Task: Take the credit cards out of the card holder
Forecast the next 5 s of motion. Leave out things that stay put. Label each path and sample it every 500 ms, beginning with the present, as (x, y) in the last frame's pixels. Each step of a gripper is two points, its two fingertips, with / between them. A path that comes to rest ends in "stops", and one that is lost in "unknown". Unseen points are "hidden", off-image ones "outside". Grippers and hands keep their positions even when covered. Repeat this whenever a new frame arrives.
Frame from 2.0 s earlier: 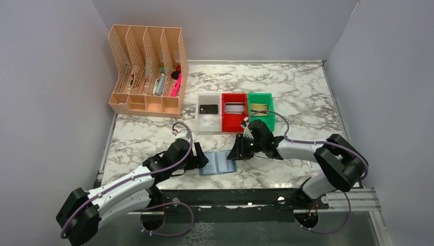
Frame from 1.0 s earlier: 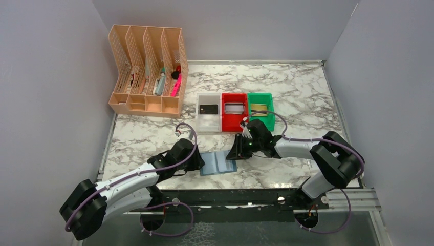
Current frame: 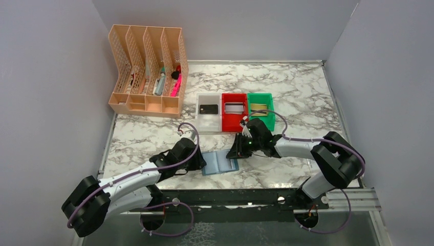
robot's left gripper: (200, 164)/(206, 163) (201, 164)/(207, 163) (201, 161)/(207, 161) (198, 160)/(204, 160) (198, 158)/(208, 157) (211, 155)/(220, 156) (215, 158)/(222, 158) (216, 161)/(221, 161) stops
robot's right gripper: (227, 157)/(229, 157) (222, 155)/(223, 156) (213, 161)/(215, 161) (213, 162)/(215, 163) (218, 151)/(221, 151) (229, 155)/(233, 155) (229, 156)/(231, 156) stops

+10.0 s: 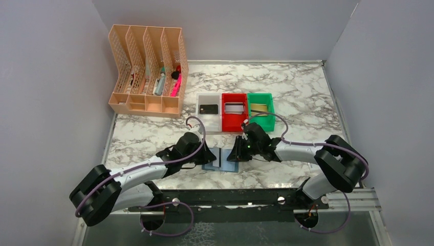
grey credit card with black stripe: (216, 158) (211, 154) (214, 151) (220, 150) (224, 150) (226, 150) (228, 147) (237, 134) (241, 117) (235, 110) (233, 108)
robot's left gripper: (215, 157)/(215, 157) (210, 155)/(210, 155) (213, 152)/(213, 152) (219, 151)/(219, 151) (222, 152)/(222, 152) (223, 152)/(223, 152) (220, 151)/(224, 152) (207, 147)/(219, 148) (198, 150)/(212, 149) stops
robot's right gripper: (228, 158)/(231, 159) (228, 152)/(233, 153) (231, 155)/(237, 156) (228, 151)/(232, 151) (229, 151)/(229, 151) (228, 153)/(228, 153) (230, 151)/(230, 151) (240, 134)/(240, 134) (243, 116)/(243, 116) (237, 100)/(237, 100) (239, 102)/(239, 102)

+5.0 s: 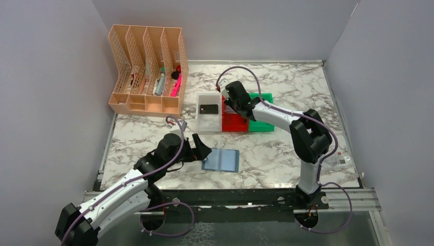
robot's left gripper: (196, 151)/(210, 149) (196, 151)/(210, 149) (195, 151)/(210, 150) (195, 152)/(210, 150) (196, 153)/(210, 151) (196, 152)/(210, 151) (196, 152)/(210, 151) (195, 153)/(210, 152) (196, 156)/(211, 155) (199, 158)/(212, 157) (203, 160)/(211, 160)
robot's right gripper: (239, 102)/(239, 102) (238, 104)/(239, 103) (238, 108)/(241, 104) (238, 108)/(241, 104) (232, 114)/(232, 113) (234, 114)/(234, 114) (235, 111)/(236, 111) (232, 112)/(237, 111) (233, 153)/(237, 153) (230, 157)/(234, 158) (228, 158)/(230, 158)

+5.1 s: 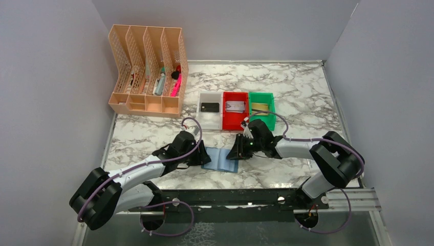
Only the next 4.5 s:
robot's left gripper: (203, 160)/(211, 160) (204, 160)/(211, 160) (204, 161)/(211, 160) (204, 161)/(210, 161) (205, 161)/(210, 161) (205, 162)/(211, 161) (192, 142)/(209, 141) (166, 130)/(186, 124) (152, 132)/(173, 125) unknown
robot's right gripper: (227, 158)/(230, 158) (225, 154)/(228, 155) (230, 158)/(235, 158) (228, 157)/(233, 158) (224, 155)/(228, 156) (228, 150)/(233, 151) (246, 134)/(257, 134) (262, 117)/(281, 119) (268, 112)/(287, 113) unknown

